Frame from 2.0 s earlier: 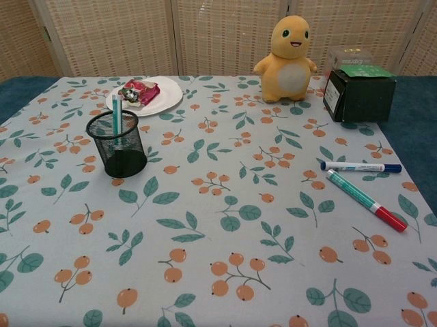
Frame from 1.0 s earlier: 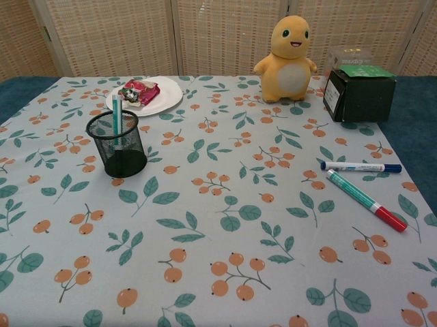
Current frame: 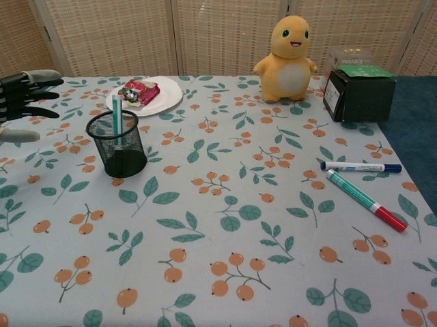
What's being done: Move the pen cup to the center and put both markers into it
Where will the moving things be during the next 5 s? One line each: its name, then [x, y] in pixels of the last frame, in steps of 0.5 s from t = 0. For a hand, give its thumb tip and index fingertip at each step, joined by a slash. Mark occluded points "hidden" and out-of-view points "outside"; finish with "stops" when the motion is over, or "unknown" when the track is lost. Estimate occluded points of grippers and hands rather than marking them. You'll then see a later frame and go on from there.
black mesh pen cup: [118, 144] [118, 144] [118, 144] [125, 146] [130, 152] [122, 138] [150, 136] [201, 148] [232, 161] [241, 169] [244, 175]
green marker with dark cap: [118, 131] [118, 131] [118, 131] [125, 134] [129, 138] [124, 124] [152, 122] [207, 135] [241, 148] [250, 157] [253, 163]
left robot hand: [38, 137]/[59, 76] [72, 142]/[88, 91] [107, 151]/[115, 103] [129, 152]/[139, 103] [139, 157]/[150, 115] [131, 142]/[137, 102] [161, 145]/[166, 98] [214, 161]/[217, 107] [248, 176]/[250, 121] [257, 184]/[259, 131] [262, 188]/[266, 126]

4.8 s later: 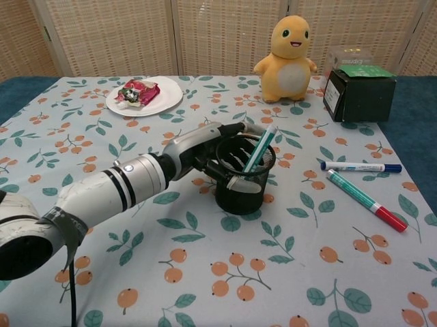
green marker with dark cap: [253, 163] [253, 163] [242, 162] stops
left robot hand: [260, 189]/[266, 132] [264, 187]/[267, 117] [223, 170]/[236, 91] [53, 161]/[83, 68] outside outside outside outside outside outside outside
right robot hand: outside outside outside outside outside [436, 157]/[409, 142] [435, 182]/[412, 170] [429, 204]/[409, 194] [406, 208]/[388, 201] [403, 208]/[371, 199] [400, 211]/[345, 198]

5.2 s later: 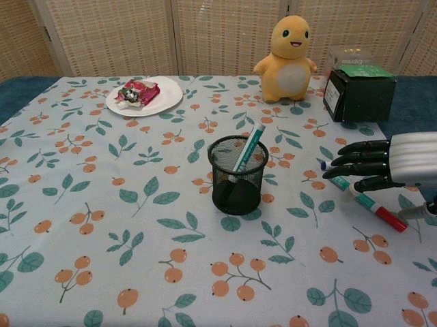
green marker with red cap: [366, 200] [363, 202] [356, 202] [356, 202] [356, 202] [356, 202] [356, 202] [359, 200] [366, 159] [330, 117] [256, 85]
right robot hand: [399, 215]/[344, 201] [377, 217]/[326, 205] [386, 208]/[331, 192] [377, 208]/[338, 200] [380, 209]/[359, 204] [377, 212]/[355, 207] [369, 215]/[352, 211] [367, 214]/[354, 208] [376, 171]/[367, 163] [334, 121]/[328, 107] [255, 77]/[256, 72]

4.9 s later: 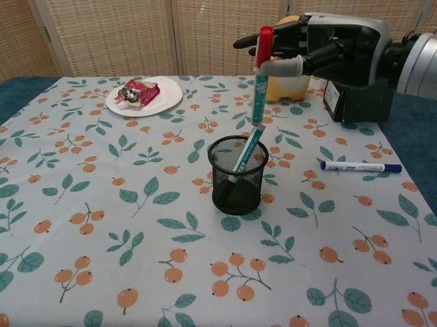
green marker with red cap: [262, 77] [235, 119] [247, 158] [233, 178] stops
right robot hand: [262, 68]/[260, 66] [231, 110]/[237, 95] [249, 152]/[241, 129] [279, 123]/[247, 72] [352, 110]/[318, 76] [407, 140]/[387, 123] [368, 162]/[358, 149] [351, 166]/[344, 153] [339, 170]/[332, 157] [334, 172]/[328, 160] [332, 171]/[330, 161]

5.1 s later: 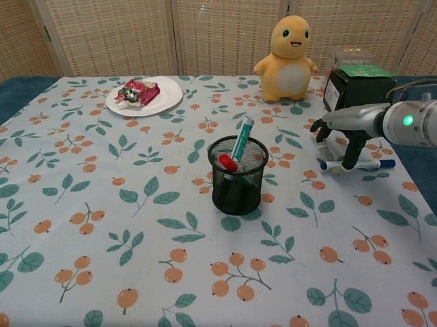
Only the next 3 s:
white marker with blue cap: [358, 165] [332, 127] [272, 105] [239, 108] [228, 134] [249, 152] [247, 153]
right robot hand: [332, 171]/[330, 161] [309, 124]/[305, 110] [253, 88]/[254, 71] [222, 88]/[224, 71] [210, 118]/[212, 102] [282, 117]/[255, 46] outside

